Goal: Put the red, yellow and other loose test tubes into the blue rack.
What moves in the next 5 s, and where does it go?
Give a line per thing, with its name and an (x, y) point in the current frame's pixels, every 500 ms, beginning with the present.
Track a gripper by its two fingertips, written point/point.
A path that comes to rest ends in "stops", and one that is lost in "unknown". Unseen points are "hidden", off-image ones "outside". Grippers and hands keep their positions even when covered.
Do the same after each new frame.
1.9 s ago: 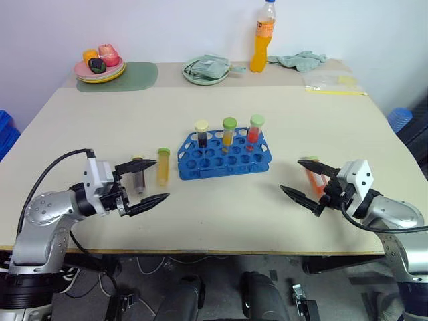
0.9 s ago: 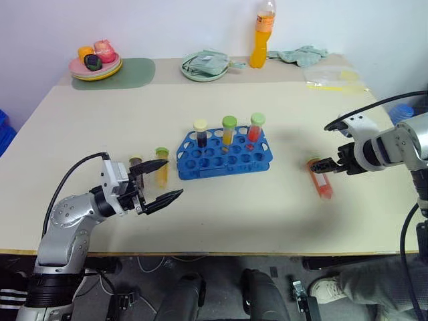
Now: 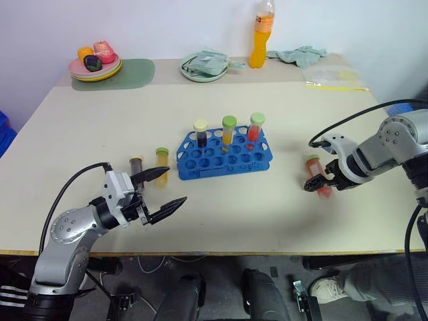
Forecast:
red test tube with green cap: (319, 177) (310, 163) (289, 110) (251, 135) (251, 136) (251, 137) (251, 139) (249, 142) (249, 148) (250, 148) (253, 148)
yellow test tube with green cap: (162, 168) (160, 168) (159, 169) (155, 170) stops
dark test tube with cream cap: (137, 175) (135, 175) (134, 176) (130, 177) stops
left gripper: (171, 168)/(187, 197) (167, 166)/(183, 195) (164, 154)/(181, 183) (164, 156)/(180, 185) (163, 155)/(178, 185) (162, 155)/(177, 185) (161, 154)/(177, 185) (162, 154)/(177, 185) (158, 154)/(175, 183) (142, 150)/(164, 174) (153, 160)/(151, 169)
right gripper: (321, 185)/(304, 189) (312, 169)/(306, 175) (292, 122)/(271, 124) (257, 139)/(241, 144) (257, 140)/(242, 145) (257, 141)/(242, 146) (256, 142)/(242, 147) (255, 143)/(238, 150) (259, 144)/(236, 159) (268, 154)/(255, 182) (253, 150)/(247, 186)

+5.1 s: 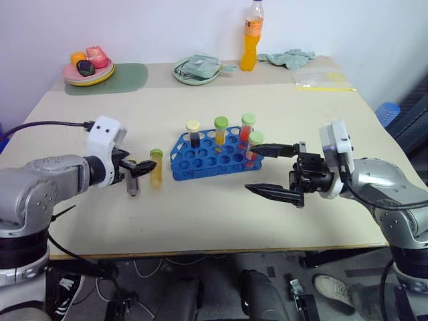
yellow test tube with green cap: (156, 169) (156, 169) (155, 169) (164, 168) (161, 164) (150, 143) (161, 118) (192, 129) (224, 140) (236, 146) (234, 150)
left gripper: (156, 163)/(148, 168) (161, 179)/(148, 177) (169, 175)/(146, 175) (173, 179)/(149, 181) (167, 177)/(156, 178) (156, 157)/(154, 159) (159, 132)/(174, 138) (187, 139)/(201, 146) (216, 147)/(227, 155) (228, 148)/(240, 161) (226, 147)/(245, 168)
right gripper: (249, 149)/(244, 185) (251, 167)/(249, 205) (249, 163)/(246, 202) (246, 162)/(241, 199) (247, 158)/(241, 195) (249, 157)/(241, 193) (254, 156)/(244, 190) (263, 156)/(251, 188) (272, 156)/(259, 185) (277, 153)/(261, 182) (276, 149)/(260, 177)

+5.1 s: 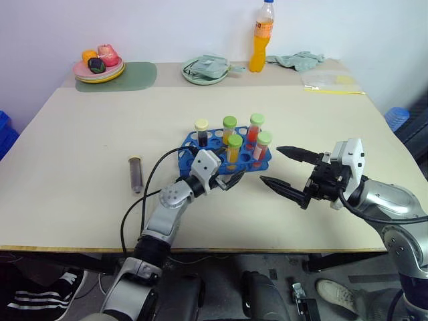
red test tube with green cap: (261, 148) (258, 148) (252, 148) (253, 148) (253, 148) (253, 148) (256, 148) stops
yellow test tube with green cap: (233, 151) (230, 151) (225, 151) (226, 151) (226, 151) (225, 151) (229, 151) stops
dark test tube with cream cap: (136, 175) (133, 176) (128, 178) (128, 178) (128, 175) (123, 162) (150, 120) (183, 131) (201, 142) (204, 147) (201, 154)
left gripper: (226, 147)/(246, 169) (178, 150)/(195, 169) (138, 162)/(130, 165) (139, 174)/(120, 179) (140, 183)/(118, 191) (133, 175)/(125, 177) (148, 136)/(163, 139) (177, 143)/(189, 150) (194, 150)/(203, 159) (198, 154)/(211, 164) (189, 152)/(210, 171)
right gripper: (276, 148)/(259, 177) (273, 150)/(259, 180) (265, 149)/(252, 179) (264, 150)/(251, 181) (264, 152)/(252, 182) (265, 151)/(252, 181) (266, 151)/(253, 181) (267, 150)/(253, 179) stops

